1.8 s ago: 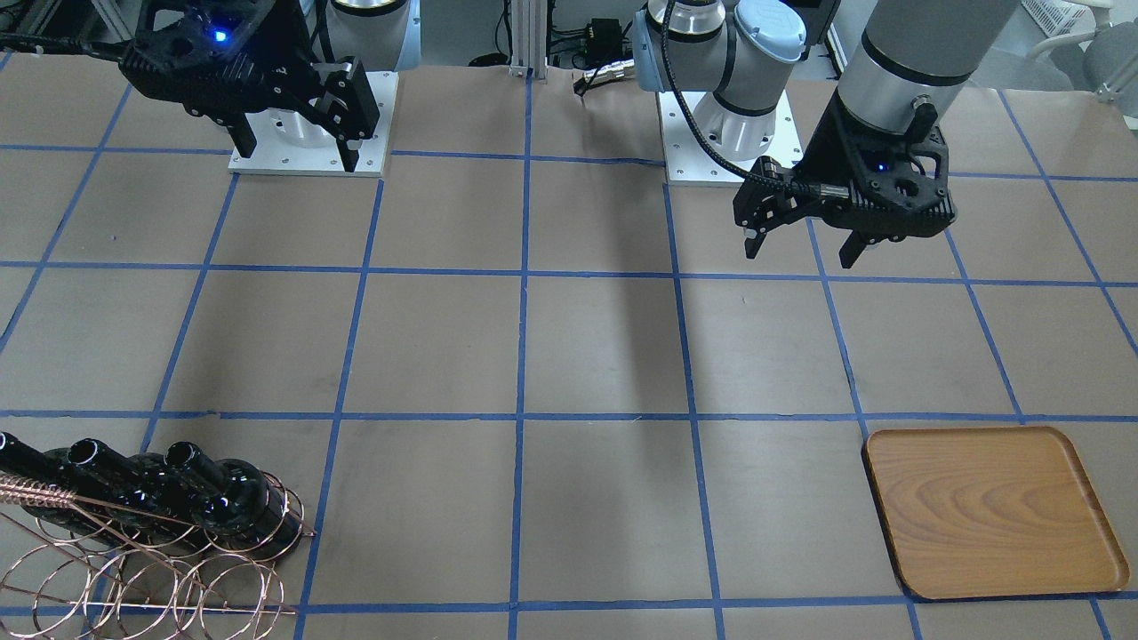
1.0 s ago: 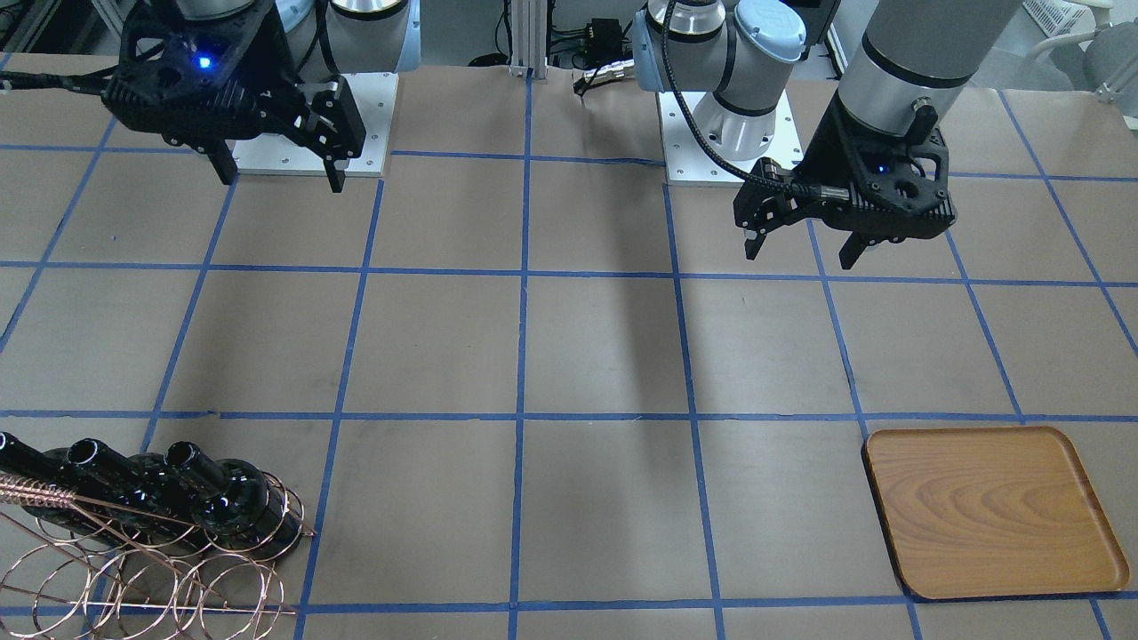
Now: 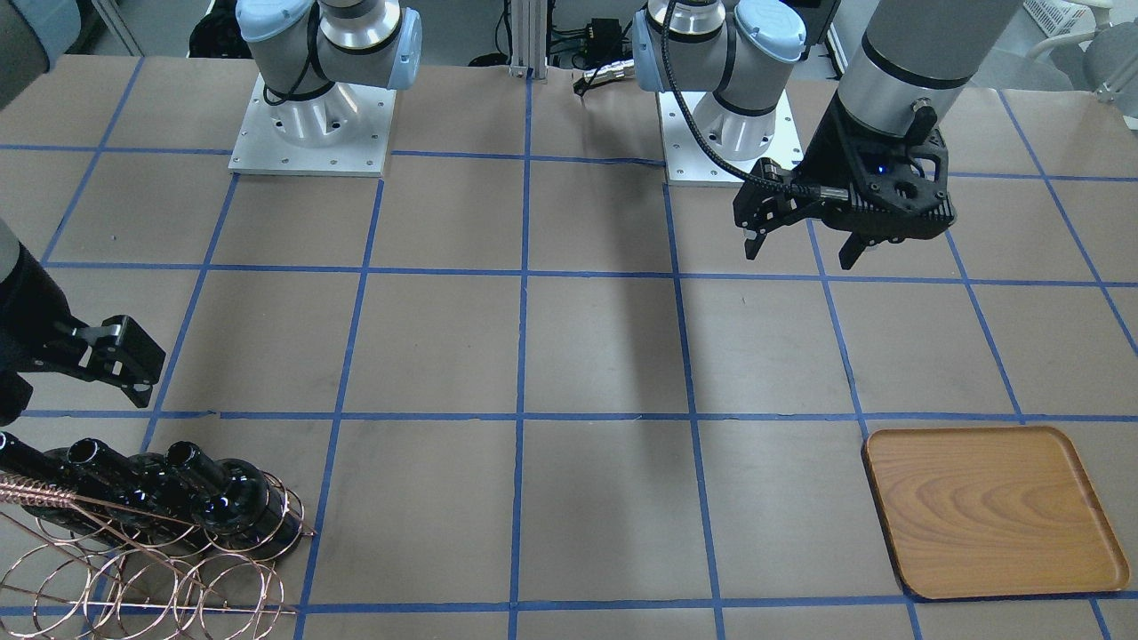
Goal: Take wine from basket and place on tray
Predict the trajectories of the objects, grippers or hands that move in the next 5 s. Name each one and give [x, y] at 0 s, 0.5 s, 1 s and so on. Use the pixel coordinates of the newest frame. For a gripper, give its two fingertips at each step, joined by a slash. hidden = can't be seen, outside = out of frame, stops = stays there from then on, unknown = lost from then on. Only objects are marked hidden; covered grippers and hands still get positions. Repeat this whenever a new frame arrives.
dark wine bottle: [146, 492] [146, 492] [143, 489] [136, 477] [129, 466] [181, 375] [302, 329] [447, 312] [576, 298] [632, 294] [648, 296]
robot's left gripper: [837, 265]/[751, 256] [838, 265]/[751, 257] [838, 265]/[751, 256] [838, 266]/[751, 257] [838, 267]/[751, 258] [842, 267]/[755, 259] [866, 268]/[779, 262] [917, 272]/[831, 267] [945, 271]/[858, 268] [960, 272]/[874, 271] [963, 275]/[880, 274]
robot's right gripper: [136, 394]/[22, 394] [144, 441]/[46, 442] [137, 464]/[61, 464] [108, 466]/[68, 465] [76, 429]/[36, 428] [98, 308]/[57, 306] [295, 251]/[260, 250] [467, 245]/[437, 243] [600, 250]/[574, 247] [669, 239]/[643, 237] [679, 237]/[653, 235]

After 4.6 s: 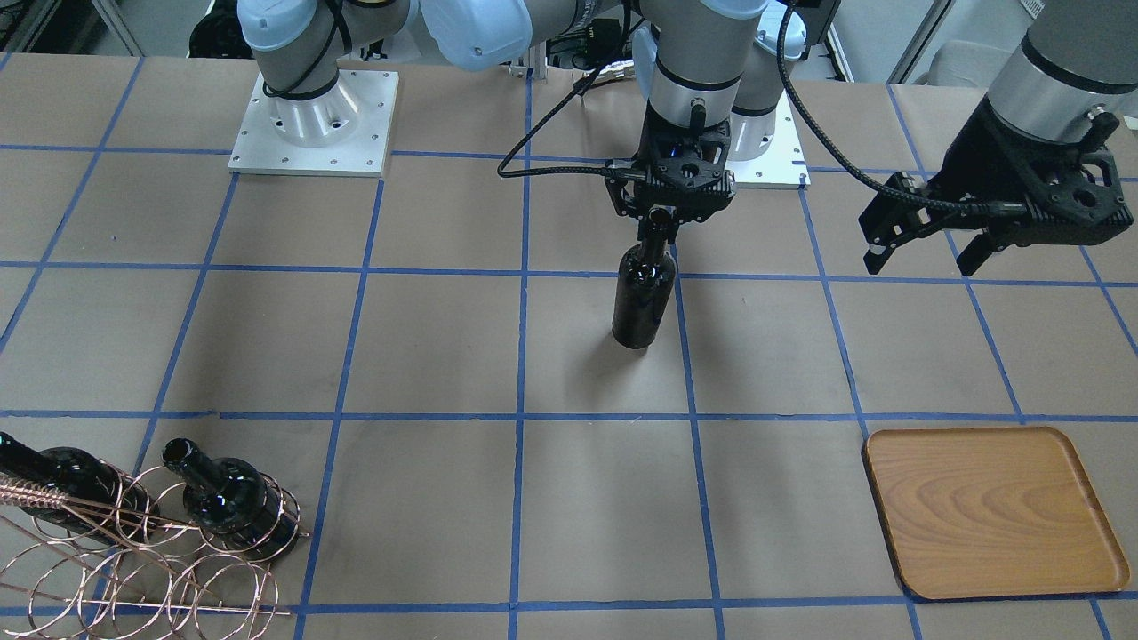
robot's left gripper: [962, 273]/[877, 272] [963, 275]/[879, 275] [960, 277]/[876, 277] [940, 273]/[854, 270] [839, 251]/[754, 241] [747, 241]/[671, 231] [710, 242]/[639, 231] [702, 245]/[638, 235] [689, 245]/[649, 239] [668, 238]/[668, 238] [673, 241]/[672, 241]
robot's right gripper: [674, 237]/[648, 235] [681, 238]/[652, 236] [709, 237]/[633, 233] [609, 236]/[525, 231] [430, 223]/[334, 220] [277, 206]/[173, 203] [267, 202]/[163, 199] [267, 201]/[164, 197] [263, 193]/[158, 188] [264, 184]/[155, 179] [294, 179]/[187, 175]

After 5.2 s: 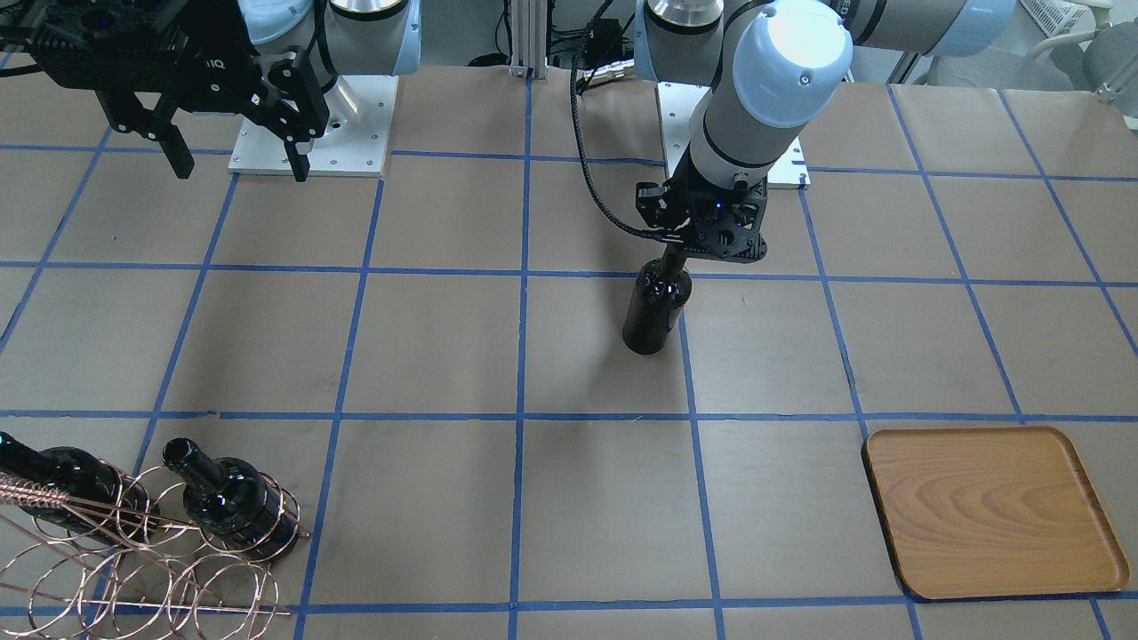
dark wine bottle: [658, 302] [657, 302] [656, 302] [658, 306] [704, 325] [825, 368] [945, 411] [1004, 441] [1018, 463] [1032, 484] [1040, 496]
robot's left gripper: [678, 239]/[670, 238] [706, 244]/[644, 238] [698, 249]/[645, 244] [682, 248]/[658, 245] [715, 267]/[688, 265] [849, 323]/[819, 320] [1021, 360]/[990, 356] [1103, 388]/[1071, 383] [1117, 420]/[1087, 416] [1105, 432]/[1076, 428] outside/[1076, 405]

